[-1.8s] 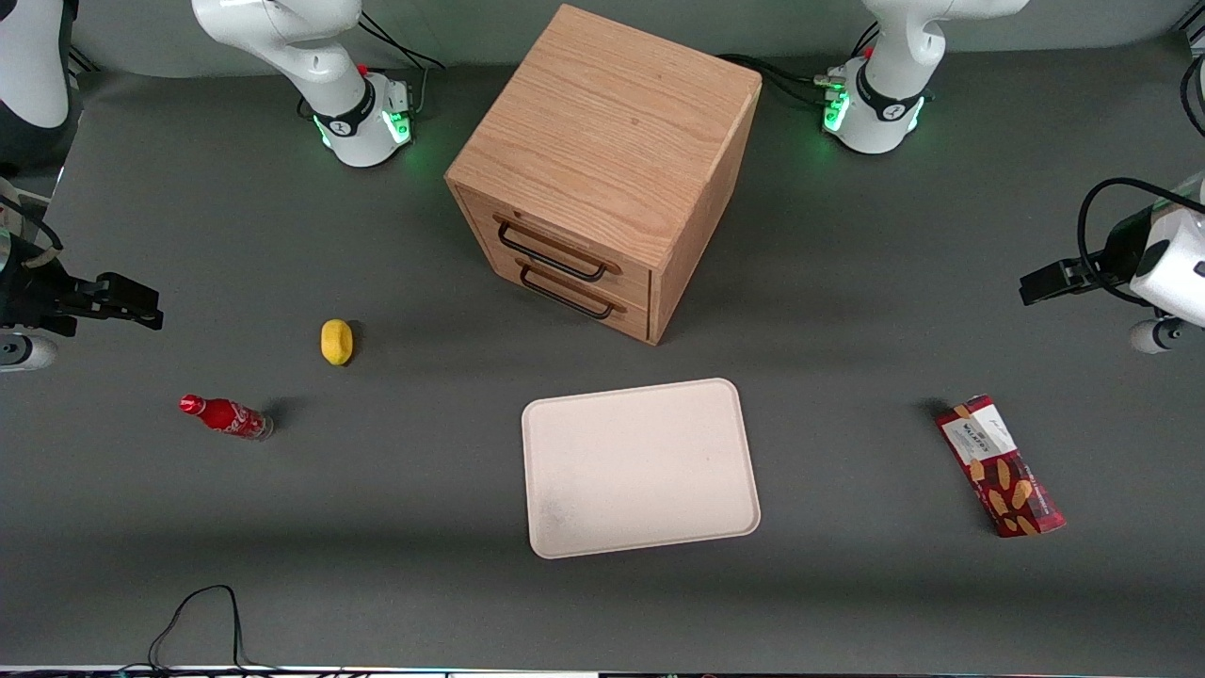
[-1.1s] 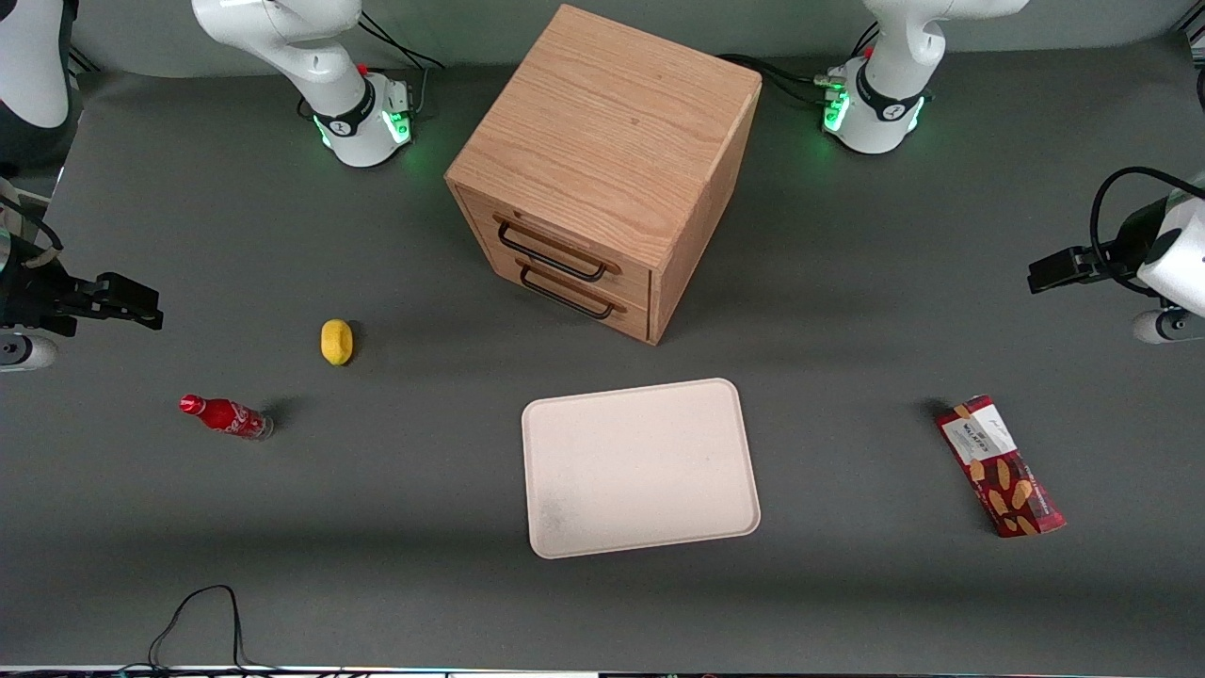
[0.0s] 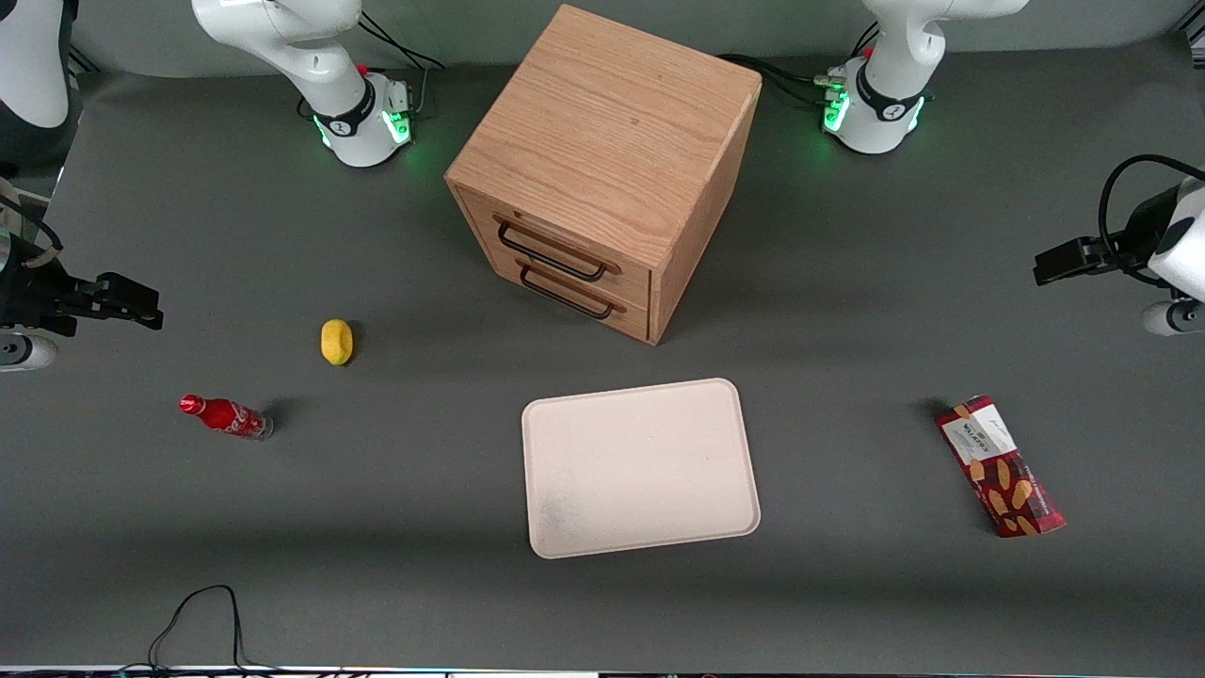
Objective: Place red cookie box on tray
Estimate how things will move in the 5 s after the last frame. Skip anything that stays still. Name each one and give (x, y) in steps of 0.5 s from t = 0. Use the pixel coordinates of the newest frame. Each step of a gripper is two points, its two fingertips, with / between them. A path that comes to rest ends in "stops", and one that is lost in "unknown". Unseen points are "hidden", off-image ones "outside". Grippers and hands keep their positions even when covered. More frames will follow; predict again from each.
red cookie box: (1000, 467) (1000, 467) (1000, 467) (1000, 467) (1000, 467) (1000, 467) (1000, 467) (996, 468) (991, 469) (1002, 459) (1059, 400)
gripper: (1038, 278)/(1118, 267) (1039, 278)/(1119, 267) (1105, 313)/(1185, 292) (1104, 399)/(1176, 375) (1059, 467)/(1121, 446) (1003, 475)/(1056, 456) (984, 472)/(1033, 454) (980, 469)/(1013, 457) (985, 464)/(987, 463) (989, 458)/(991, 457) (1050, 397)/(1053, 396)

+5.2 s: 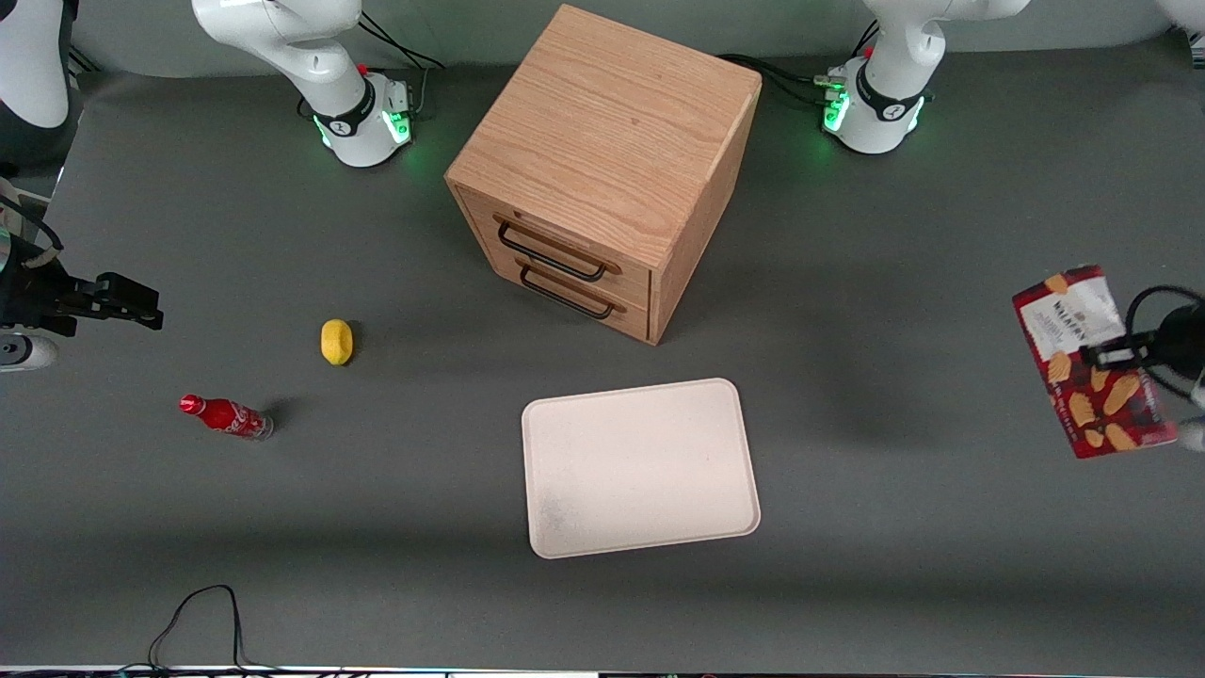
red cookie box: (1094, 362) (1090, 348) (948, 366) (842, 403) (747, 441) (742, 448) (734, 451) stops
gripper: (1080, 358)/(1084, 358) (1081, 339)/(1084, 339) (944, 356)/(947, 355) (809, 413)/(812, 413) (738, 435)/(741, 435) (738, 442)/(740, 442) (730, 446)/(732, 446) (724, 447)/(733, 445) (705, 452)/(754, 445) (764, 445)/(824, 432) (917, 377)/(988, 366)

